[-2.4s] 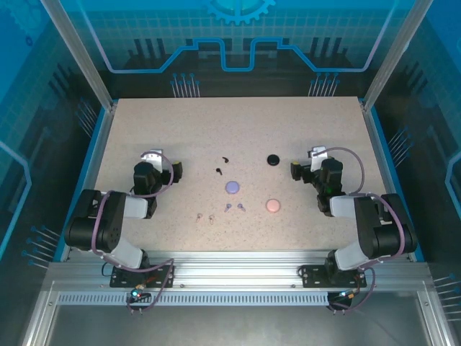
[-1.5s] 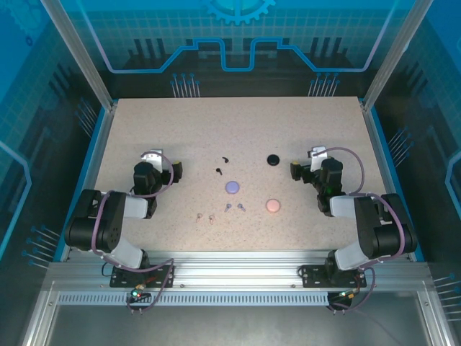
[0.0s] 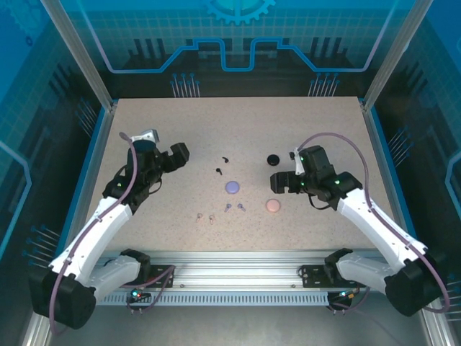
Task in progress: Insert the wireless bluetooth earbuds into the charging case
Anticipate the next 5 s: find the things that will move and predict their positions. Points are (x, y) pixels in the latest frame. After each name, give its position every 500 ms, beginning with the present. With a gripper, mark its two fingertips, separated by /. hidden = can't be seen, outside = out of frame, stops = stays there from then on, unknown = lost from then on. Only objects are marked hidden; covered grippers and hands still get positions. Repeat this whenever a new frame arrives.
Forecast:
purple charging case: (232, 187) (232, 187) (232, 187) (232, 187) (232, 187) (232, 187) (232, 187) (232, 187) hidden (237, 160) (234, 163)
robot's left gripper: (159, 157)/(182, 148) (166, 179)/(188, 169) (169, 186)/(189, 172) (168, 187)/(188, 173) (168, 189)/(188, 174) (167, 185)/(187, 170) (167, 184)/(187, 169) (167, 182)/(187, 167) (175, 181)/(194, 170) (191, 176)/(207, 170) (207, 170)/(216, 167)
robot's right gripper: (275, 181)/(299, 179) (275, 201)/(298, 198) (271, 203)/(292, 198) (245, 189)/(263, 184) (225, 188)/(244, 183) (224, 188)/(241, 184) (226, 189)/(240, 186) (226, 189)/(237, 187) (223, 177)/(234, 177) (232, 156)/(241, 162) (233, 158)/(240, 166)

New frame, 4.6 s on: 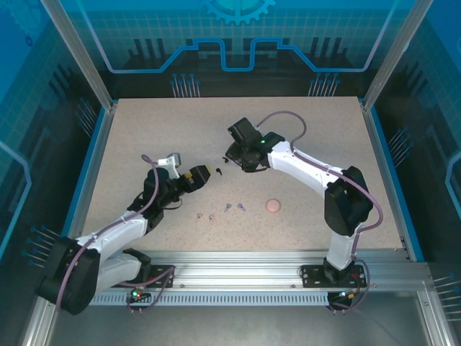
robot's left gripper: (194, 174)/(209, 169) (210, 171)/(219, 168) (221, 171)/(227, 169) (225, 168)/(229, 167) (227, 166)/(229, 165) (228, 165)/(229, 164) (229, 161)/(230, 161) stops
robot's right gripper: (233, 155)/(241, 162) (232, 158)/(239, 166) (228, 157)/(236, 165) (226, 157)/(233, 166) (226, 158)/(233, 166) (223, 152)/(236, 167) (246, 139)/(262, 148) (245, 152)/(255, 149) (238, 160)/(245, 156) (244, 157)/(250, 155) (247, 159)/(252, 157)

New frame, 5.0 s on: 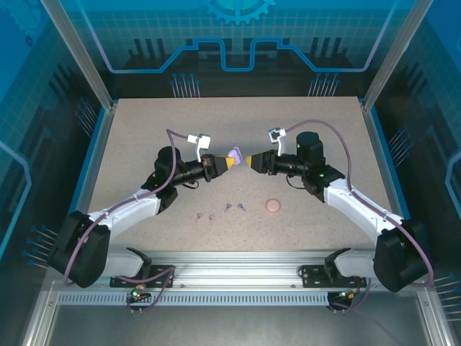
purple charging case: (234, 156) (235, 155) (236, 156) (236, 156) (236, 156) (237, 149) (240, 141) (240, 138) stops
robot's left gripper: (232, 160)/(233, 160) (232, 158)/(233, 158) (233, 160)/(234, 160) (234, 159)/(235, 159) (234, 159)/(235, 160) (234, 157)/(234, 157) (219, 149)/(227, 151) (215, 122)/(227, 128) (226, 132)/(233, 137) (230, 137)/(235, 141) (233, 141)/(236, 143)
robot's right gripper: (247, 159)/(252, 157) (245, 158)/(250, 157) (245, 158)/(249, 157) (242, 155)/(245, 155) (243, 157)/(245, 157) (241, 153)/(241, 153) (247, 140)/(247, 140) (252, 135)/(252, 135) (248, 134)/(248, 134) (242, 133)/(242, 133) (241, 134)/(241, 134)

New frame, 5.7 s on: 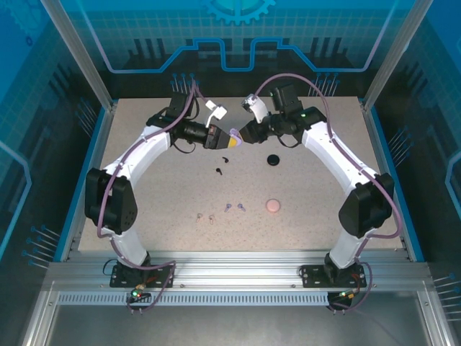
purple charging case: (235, 138) (217, 143) (193, 138) (180, 133) (173, 133) (173, 133) (173, 133) (173, 133) (175, 134) (176, 135) (182, 138)
robot's left gripper: (234, 142)/(236, 144) (216, 148)/(218, 149) (193, 142)/(196, 143) (182, 138)/(186, 139) (175, 137)/(179, 138) (175, 137)/(179, 137) (175, 137)/(179, 138) (175, 137)/(179, 138) (176, 137)/(179, 138) (179, 139)/(182, 140) (185, 143)/(188, 144)
robot's right gripper: (240, 134)/(244, 130) (249, 151)/(260, 146) (232, 194)/(245, 195) (221, 203)/(233, 206) (225, 204)/(235, 208) (226, 204)/(234, 207) (226, 206)/(233, 208) (226, 206)/(233, 208) (227, 206)/(232, 207) (226, 205)/(229, 205) (225, 204)/(228, 203)

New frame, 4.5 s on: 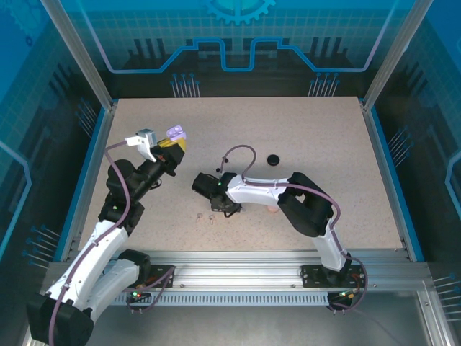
purple charging case: (176, 135) (182, 138) (184, 139) (186, 141) (196, 146) (206, 150) (213, 151) (221, 151) (227, 152) stops
robot's left gripper: (179, 139)/(182, 140) (185, 143)/(188, 144) (186, 145)/(189, 146) (186, 145)/(190, 147) (189, 149)/(193, 151) (207, 153)/(211, 156) (220, 149)/(223, 154) (228, 152)/(230, 157) (231, 155)/(233, 160) stops
robot's right gripper: (226, 205)/(229, 205) (224, 204)/(228, 203) (222, 204)/(229, 204) (224, 204)/(228, 204) (227, 196)/(229, 196) (243, 147)/(245, 146) (239, 141)/(240, 140) (234, 147)/(235, 146) (230, 150)/(231, 149) stops

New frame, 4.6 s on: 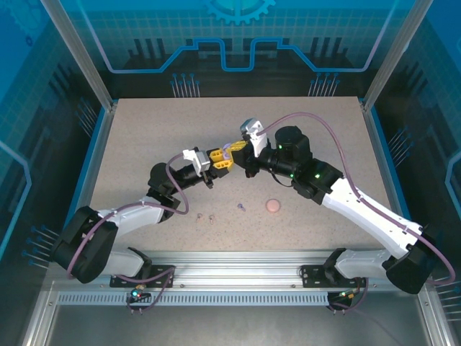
purple charging case: (228, 152) (230, 152) (222, 151) (215, 149) (209, 148) (207, 149) (207, 149) (207, 149) (207, 149) (212, 151) (217, 153)
purple earbud: (225, 151) (226, 152) (219, 151) (212, 151) (206, 150) (205, 151) (204, 151) (204, 151) (204, 151) (209, 152) (214, 154)
robot's left gripper: (231, 154)/(234, 159) (233, 155)/(235, 160) (233, 154)/(235, 159) (225, 154)/(228, 158) (210, 150)/(214, 154) (208, 152)/(212, 156) (208, 152)/(212, 156) (208, 151)/(212, 156) (208, 151)/(212, 156) (210, 152)/(214, 156) (218, 155)/(221, 160)
robot's right gripper: (230, 150)/(231, 149) (230, 151)/(231, 150) (227, 159)/(236, 148) (252, 144)/(267, 136) (246, 185)/(259, 181) (233, 203)/(242, 197) (236, 206)/(244, 201) (238, 207)/(244, 203) (238, 206)/(242, 204) (235, 178)/(238, 177) (244, 141)/(247, 140)

